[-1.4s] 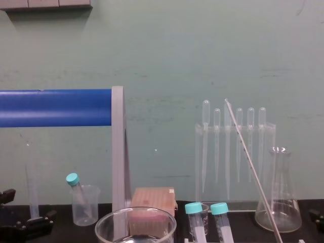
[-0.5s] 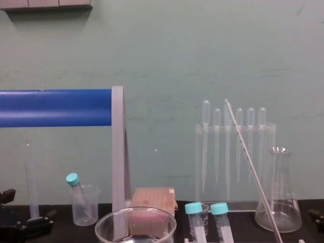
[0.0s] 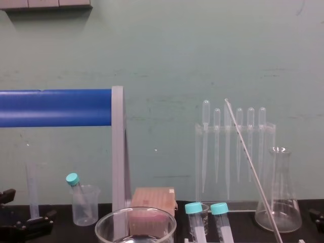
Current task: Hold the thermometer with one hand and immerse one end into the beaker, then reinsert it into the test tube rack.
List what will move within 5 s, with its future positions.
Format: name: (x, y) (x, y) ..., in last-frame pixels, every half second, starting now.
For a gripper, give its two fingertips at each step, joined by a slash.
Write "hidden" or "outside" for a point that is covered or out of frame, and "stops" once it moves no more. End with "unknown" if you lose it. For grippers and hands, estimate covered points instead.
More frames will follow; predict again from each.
right black gripper: (312, 214)/(323, 195) (315, 185)/(323, 171) (318, 155)/(323, 147) (286, 120)/(305, 116) (246, 102)/(279, 100) (226, 114)/(260, 115) (215, 124)/(250, 125) (210, 136)/(245, 135) (212, 139)/(247, 138) (214, 141)/(248, 140) (217, 141)/(244, 140)

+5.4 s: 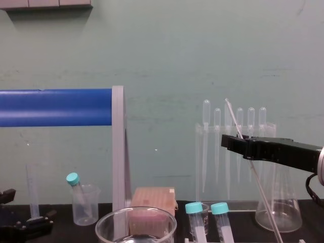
glass thermometer with red bulb: (264, 198) (266, 198) (266, 198) (266, 181) (271, 139) (258, 101) (229, 77) (191, 85) (153, 92) (133, 104) (126, 121)
right black gripper: (224, 141)/(238, 140) (229, 141)/(235, 141) (230, 141)/(235, 141) (234, 122)/(238, 122) (243, 76)/(248, 77) (234, 35)/(238, 37) (207, 9)/(211, 11) (166, 13)/(171, 15) (126, 17)/(130, 19) (105, 25)/(109, 27) (97, 46)/(102, 47)

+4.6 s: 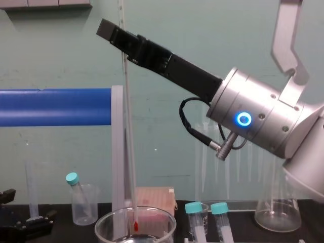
glass thermometer with red bulb: (129, 106) (125, 125) (122, 143) (121, 158) (122, 160) stops
right black gripper: (101, 27)/(105, 29) (96, 51)/(101, 52) (92, 75)/(97, 75) (89, 93)/(94, 93) stops

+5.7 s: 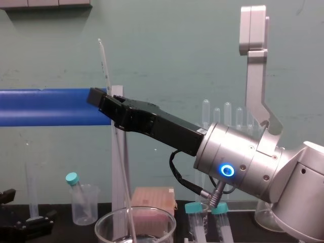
glass thermometer with red bulb: (122, 160) (122, 160) (122, 160) (122, 160) (122, 159) (120, 154) (160, 113) (200, 73) (241, 49) (277, 88) (282, 115)
right black gripper: (90, 95)/(95, 95) (90, 95)/(95, 95) (90, 95)/(95, 95) (90, 95)/(95, 95) (90, 93)/(95, 93) (91, 87)/(96, 87) (133, 56)/(139, 56) (176, 25)/(181, 25) (218, 1)/(223, 1) (255, 12)/(259, 14) (259, 45)/(264, 47)

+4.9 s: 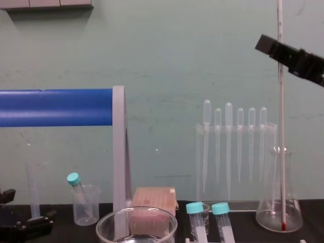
glass thermometer with red bulb: (282, 112) (282, 126) (277, 142) (273, 153) (270, 164) (267, 175) (266, 183) (266, 191) (265, 198) (268, 198) (270, 198)
right black gripper: (259, 42)/(264, 43) (259, 60)/(263, 61) (253, 79)/(258, 80) (248, 92)/(252, 93) (242, 105)/(247, 105) (237, 117)/(242, 117) (233, 119)/(242, 119) (229, 118)/(243, 118) (225, 117)/(245, 117) (244, 102)/(271, 99) (263, 87)/(297, 81)

